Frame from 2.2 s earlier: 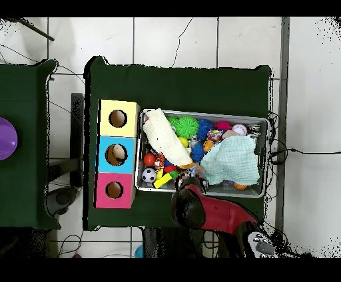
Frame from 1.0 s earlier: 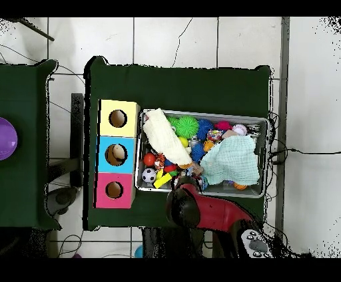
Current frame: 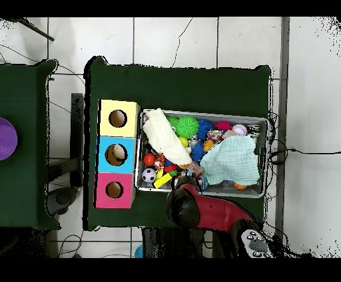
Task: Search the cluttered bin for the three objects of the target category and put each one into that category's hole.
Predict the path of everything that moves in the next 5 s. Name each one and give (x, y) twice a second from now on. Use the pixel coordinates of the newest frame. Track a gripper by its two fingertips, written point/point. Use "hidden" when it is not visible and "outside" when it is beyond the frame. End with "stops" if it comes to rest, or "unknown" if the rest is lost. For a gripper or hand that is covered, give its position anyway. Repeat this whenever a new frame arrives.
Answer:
grey toy animal: (194, 171) (193, 170) (189, 169) (189, 168) (191, 164) (193, 162) (192, 160) (182, 159) (168, 159) (157, 161) (150, 161)
gripper: (184, 173)/(194, 173) (185, 173)/(193, 173) (189, 172)/(189, 172) (189, 172)/(189, 172) (190, 169)/(190, 169) (194, 166)/(194, 166) (196, 164)/(196, 164) (186, 162)/(186, 162) (170, 163)/(170, 163) (161, 166)/(161, 166) (154, 168)/(154, 168)

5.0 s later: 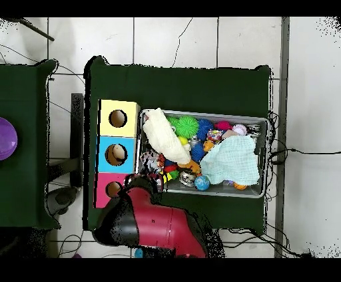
grey toy animal: (150, 161) (141, 165) (133, 170) (128, 173) (123, 172) (120, 167) (118, 162) (118, 158) (117, 158) stops
gripper: (153, 168)/(153, 168) (142, 172)/(142, 172) (132, 176)/(132, 176) (129, 179)/(129, 179) (123, 177)/(123, 177) (120, 172)/(120, 172) (120, 169)/(120, 169) (120, 163)/(120, 163) (118, 164)/(118, 164) (116, 163)/(116, 163) (114, 161)/(114, 161)

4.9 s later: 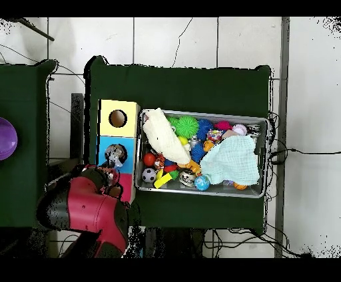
grey toy animal: (116, 157) (116, 156) (116, 156) (116, 156) (117, 155) (119, 155) (120, 153) (116, 150) (114, 147) (118, 145) (124, 144)
gripper: (114, 161)/(114, 161) (114, 161)/(114, 161) (115, 161)/(115, 161) (116, 160)/(116, 160) (116, 160)/(116, 160) (118, 158)/(118, 158) (121, 158)/(121, 158) (117, 154)/(117, 154) (114, 151)/(114, 151) (118, 149)/(118, 149) (125, 146)/(125, 146)

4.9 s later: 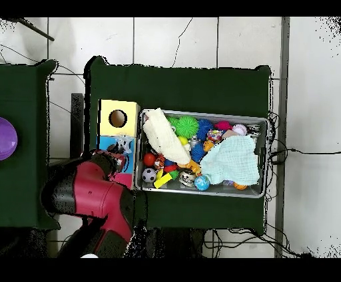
grey toy animal: (123, 144) (125, 143) (124, 145) (120, 146) (117, 149) (117, 151) stops
gripper: (124, 147)/(124, 147) (125, 146)/(125, 146) (124, 148)/(124, 148) (119, 150)/(119, 150) (115, 152)/(115, 152) (112, 150)/(122, 153) (112, 149)/(123, 152) (108, 148)/(119, 151) (97, 154)/(109, 157) (111, 145)/(123, 149) (149, 135)/(161, 141)

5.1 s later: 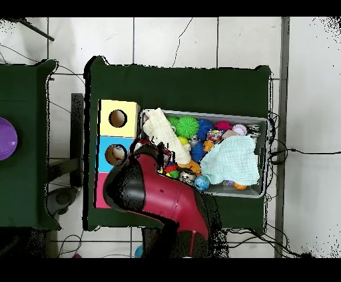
gripper: (155, 138)/(167, 143) (151, 149)/(163, 152) (149, 155)/(160, 157) (156, 160)/(167, 161) (164, 163)/(175, 164) (168, 165)/(180, 165) (179, 165)/(190, 165) (193, 164)/(204, 165) (199, 164)/(210, 165) (203, 162)/(213, 163) (210, 165)/(221, 165)

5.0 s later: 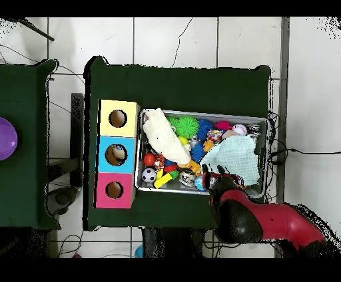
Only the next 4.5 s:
gripper: (210, 165)/(221, 165) (207, 164)/(218, 163) (203, 163)/(214, 161) (217, 160)/(228, 159) (226, 163)/(237, 162) (215, 164)/(225, 162) (211, 164)/(221, 162) (212, 166)/(222, 165) (211, 167)/(221, 166) (216, 165)/(216, 165)

